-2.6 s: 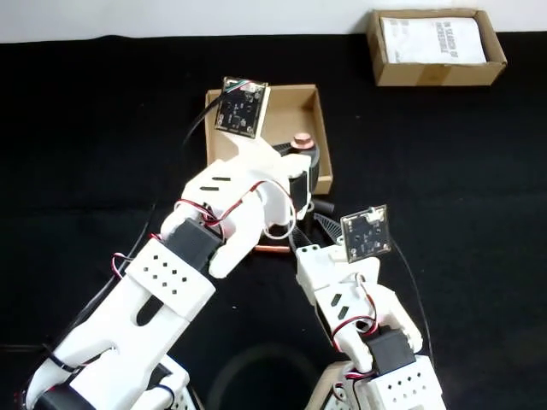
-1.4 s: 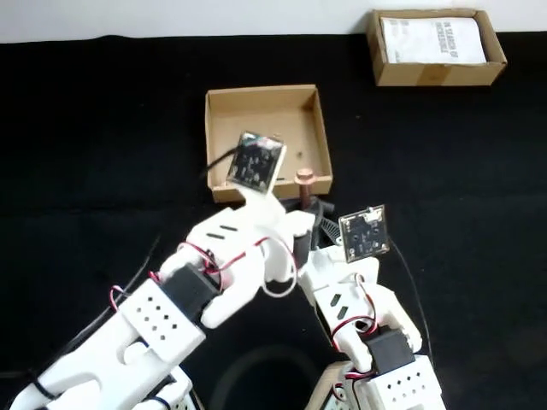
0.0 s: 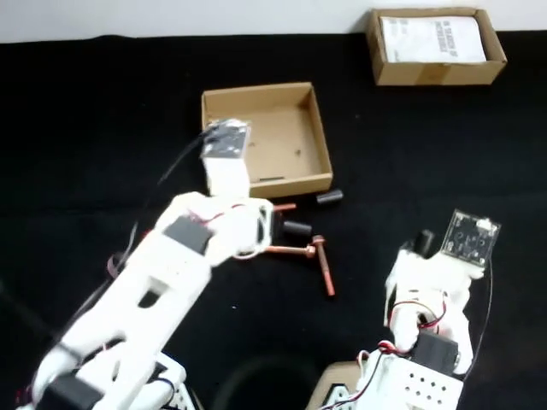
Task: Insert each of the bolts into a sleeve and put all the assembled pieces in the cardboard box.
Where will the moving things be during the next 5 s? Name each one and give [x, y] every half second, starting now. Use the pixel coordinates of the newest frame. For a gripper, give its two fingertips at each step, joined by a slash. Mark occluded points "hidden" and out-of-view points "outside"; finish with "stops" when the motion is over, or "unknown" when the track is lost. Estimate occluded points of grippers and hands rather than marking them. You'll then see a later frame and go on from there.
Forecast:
copper bolt: [324, 265] [324, 265] [324, 265] [325, 263] [330, 263] [347, 264] [351, 264] [350, 264] [347, 221] [344, 179] [339, 169]
black sleeve: [424, 243] [426, 255] [429, 268] [429, 271] [428, 269] [427, 269] [423, 266] [420, 263] [380, 245] [340, 227] [331, 224]
left gripper: [250, 220]/[275, 222] [279, 231]/[305, 233] [309, 241]/[334, 243] [309, 242]/[332, 244] [313, 242]/[333, 243] [331, 240]/[352, 242] [340, 241]/[358, 243] [347, 243]/[359, 245] [342, 202]/[355, 203] [338, 160]/[350, 161] [332, 150]/[345, 150]
right gripper: [414, 243]/[433, 249] [416, 256]/[436, 261] [419, 270]/[438, 274] [420, 272]/[438, 277] [418, 271]/[437, 275] [417, 271]/[436, 275] [414, 268]/[433, 272] [410, 266]/[430, 269] [369, 248]/[390, 249] [327, 231]/[350, 229] [318, 228]/[341, 226]

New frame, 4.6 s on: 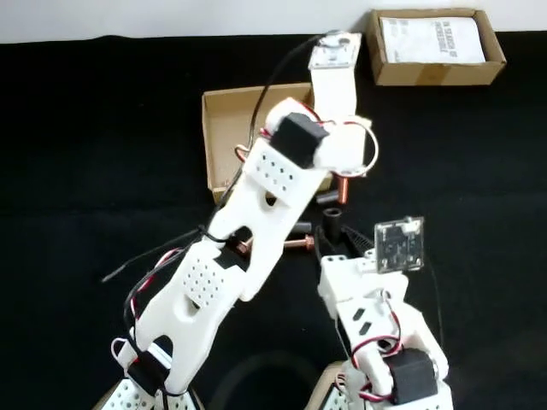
copper bolt: [344, 170] [337, 169] [331, 168] [287, 171] [283, 172] [312, 171] [318, 182] [321, 196] [328, 202] [328, 205] [347, 223]
black sleeve: [332, 224] [330, 224] [329, 225] [328, 226] [328, 227] [328, 228] [328, 228] [330, 228] [331, 229] [331, 227] [347, 222]
left gripper: [337, 152]/[350, 153] [331, 149]/[344, 149] [324, 146]/[338, 146] [279, 151]/[293, 150] [275, 155]/[289, 154] [305, 156]/[319, 156] [312, 172]/[326, 174] [315, 188]/[329, 190] [322, 195]/[335, 198] [321, 199]/[335, 203] [311, 223]/[328, 233]
right gripper: [319, 227]/[342, 225] [318, 228]/[341, 226] [317, 228]/[340, 226] [317, 229]/[339, 228] [316, 230]/[338, 228] [316, 230]/[338, 229] [316, 231]/[338, 228] [318, 231]/[340, 227] [321, 230]/[342, 225] [321, 227]/[343, 221] [336, 217]/[358, 215]

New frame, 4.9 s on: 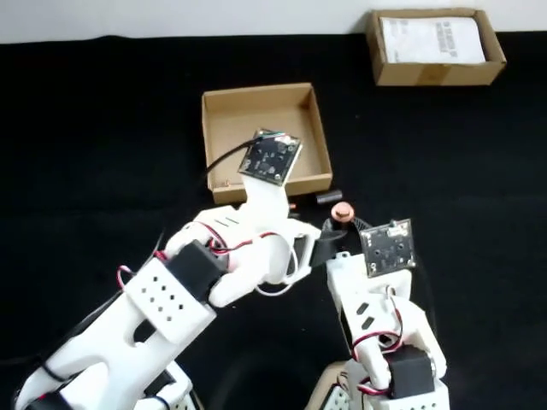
copper bolt: [340, 226] [373, 208] [345, 128] hidden hidden hidden [273, 173] stops
black sleeve: [340, 225] [373, 206] [345, 125] hidden hidden hidden [267, 173] stops
left gripper: [328, 221]/[345, 233] [244, 229]/[257, 234] [118, 192]/[129, 192] [91, 217]/[100, 217] [81, 229]/[90, 229] stops
right gripper: [330, 221]/[352, 218] [359, 199]/[383, 202] [334, 127]/[355, 122] [292, 151]/[301, 137] [289, 176]/[293, 159] [300, 186]/[312, 167] [311, 196]/[332, 175] [317, 202]/[336, 182] [323, 208]/[340, 189] [321, 204]/[339, 190] [329, 202]/[343, 190]

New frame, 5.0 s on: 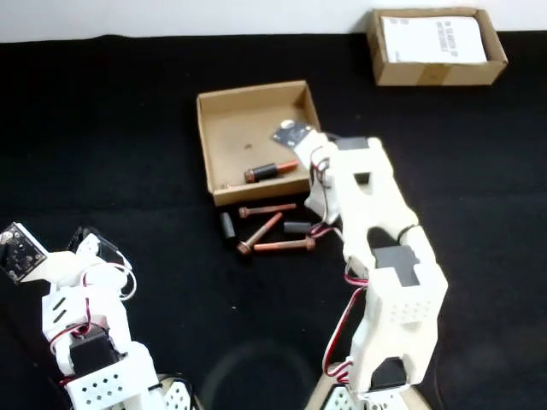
copper bolt: [285, 245] [285, 245] [285, 245] [285, 245] hidden hidden [284, 244] [284, 240] [284, 236] [284, 232] [282, 224]
left gripper: [82, 228]/[91, 227] [108, 236]/[118, 235] [153, 227]/[165, 228] [203, 231]/[216, 238] [244, 232]/[245, 256] [278, 225]/[280, 248] [291, 230]/[293, 250] [294, 232]/[296, 244] [294, 228]/[296, 240] [295, 224]/[297, 236] [291, 215]/[295, 226]
right gripper: [329, 202]/[343, 190] [343, 166]/[359, 156] [383, 189]/[406, 184] [435, 253]/[459, 257] [534, 298]/[545, 313] [537, 299]/[545, 316] [536, 298]/[545, 314] [534, 294]/[545, 310] [528, 283]/[542, 296] [523, 272]/[539, 282] [501, 260]/[519, 267]

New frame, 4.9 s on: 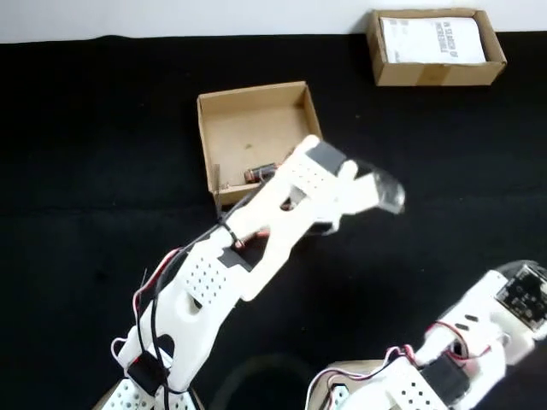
copper bolt: [285, 229] [274, 202] [263, 175] [303, 195] [319, 185] [332, 192] [332, 192] [331, 194] [331, 197] [327, 202] [334, 204]
black sleeve: hidden hidden [355, 243] [330, 231] [330, 231] [330, 231] [330, 231] [326, 234] [325, 236] [325, 235] [334, 229]
left gripper: [295, 221]/[297, 232] [277, 192]/[285, 200] [259, 162]/[272, 168] [300, 185]/[314, 190] [314, 170]/[328, 175] [328, 177]/[342, 182] [328, 177]/[342, 182] [327, 179]/[341, 184] [327, 182]/[340, 187] [323, 188]/[336, 193] [311, 194]/[325, 198]
right gripper: [518, 263]/[536, 271] [431, 249]/[451, 254] [344, 235]/[366, 237] [319, 222]/[340, 220] [319, 222]/[340, 220] [319, 224]/[340, 221] [319, 224]/[340, 221] [315, 228]/[336, 225] [314, 231]/[335, 227] [315, 230]/[336, 226] [324, 222]/[346, 219]

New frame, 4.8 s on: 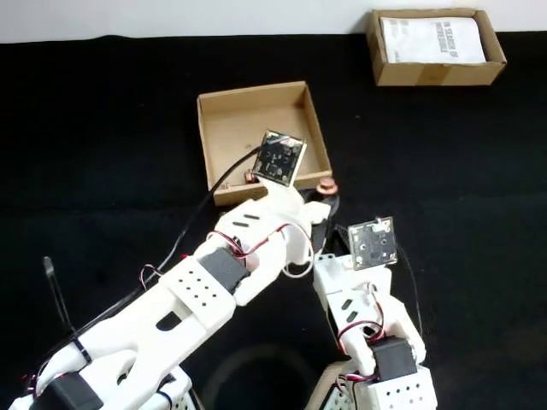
copper bolt: [325, 205] [347, 202] [369, 199] [391, 196] [356, 77] hidden hidden hidden [261, 134] [263, 150] [264, 160]
black sleeve: [326, 234] [348, 221] [369, 207] [391, 194] [356, 72] hidden hidden hidden [255, 126] hidden hidden
left gripper: [320, 192]/[334, 196] [297, 196]/[311, 201] [273, 200]/[287, 206] [250, 203]/[264, 211] [109, 186]/[120, 185] [95, 228]/[106, 228] [96, 234]/[107, 234] stops
right gripper: [315, 229]/[337, 225] [337, 211]/[360, 210] [358, 194]/[382, 194] [379, 176]/[405, 178] [343, 62]/[364, 58] [262, 143]/[265, 127] [264, 162]/[265, 146] [270, 184]/[280, 164] [277, 204]/[292, 183] [285, 221]/[299, 205] [294, 219]/[306, 205]

